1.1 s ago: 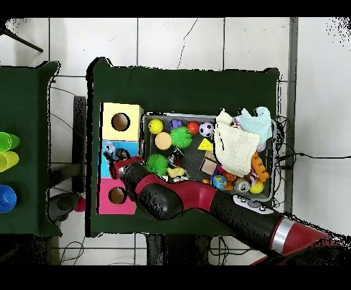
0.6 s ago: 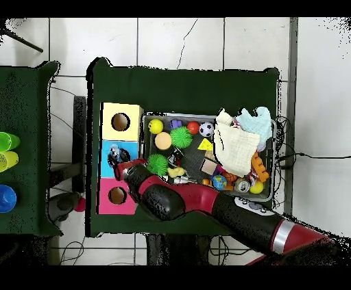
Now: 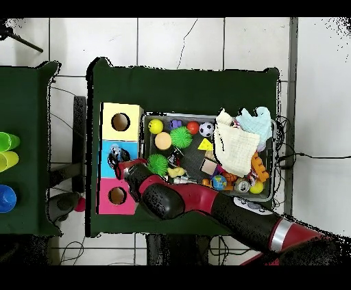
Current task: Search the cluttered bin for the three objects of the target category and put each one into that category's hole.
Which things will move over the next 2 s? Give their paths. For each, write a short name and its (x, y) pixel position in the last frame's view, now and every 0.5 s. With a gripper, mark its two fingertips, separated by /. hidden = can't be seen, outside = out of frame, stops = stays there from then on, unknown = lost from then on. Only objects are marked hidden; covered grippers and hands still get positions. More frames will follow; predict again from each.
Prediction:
small blue animal toy: (116, 151) (115, 155) (115, 155) (121, 156) hidden
gripper: (116, 154)/(120, 153) (111, 157)/(121, 154) (110, 157)/(120, 154) (118, 156)/(128, 153) (127, 151)/(138, 149)

